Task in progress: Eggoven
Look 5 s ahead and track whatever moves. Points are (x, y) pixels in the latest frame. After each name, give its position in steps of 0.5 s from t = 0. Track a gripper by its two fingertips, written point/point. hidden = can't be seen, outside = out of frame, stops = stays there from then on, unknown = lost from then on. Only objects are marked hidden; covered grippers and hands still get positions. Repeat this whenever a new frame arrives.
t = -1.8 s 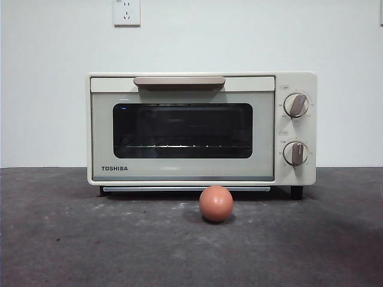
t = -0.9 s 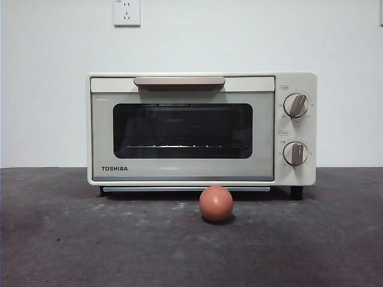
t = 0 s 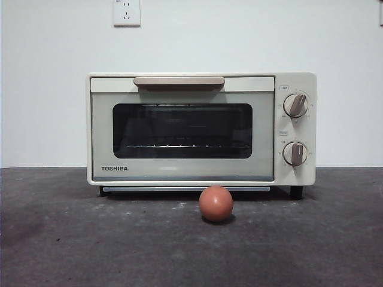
brown egg: (216, 204) (216, 204) (216, 204) (216, 204) (217, 204) (219, 195) (241, 123) (291, 1) hidden hidden hidden
left gripper: outside outside outside outside outside outside outside (110, 10)/(108, 13) (157, 50)/(154, 54) (169, 72)/(167, 75) (171, 75)/(168, 78)
right gripper: outside outside (191, 171)/(238, 179) (195, 208)/(240, 209) (198, 208)/(232, 210) (200, 199)/(234, 200) (209, 160)/(244, 160) outside outside outside outside

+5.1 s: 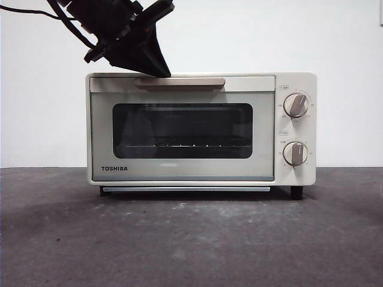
brown egg: hidden hidden hidden (244, 34) (210, 105) (214, 135) (216, 140) stops
toaster oven door: (183, 129) (181, 137) (178, 169) (177, 195) stops
left gripper: (171, 75)/(168, 78) (203, 103)/(200, 107) (182, 65)/(178, 69) outside outside outside outside outside outside (57, 155)/(54, 160) (69, 200)/(66, 205)
right gripper: outside outside outside (221, 35)/(259, 44) (193, 106)/(224, 109) (199, 138)/(227, 139) (202, 138)/(230, 139) (205, 112)/(238, 117) (208, 93)/(244, 100) outside outside

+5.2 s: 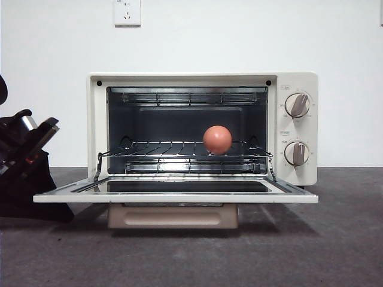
brown egg: (217, 140) (216, 129) (214, 135) stops
toaster oven door: (178, 193) (181, 140) (183, 129) stops
left gripper: (74, 216)/(71, 221) (92, 156)/(91, 161) (99, 115)/(99, 119) (88, 71)/(88, 75) (53, 45)/(51, 50) outside outside outside outside outside outside
right gripper: outside outside outside outside outside (317, 13)/(322, 20) (322, 5)/(326, 11) stops

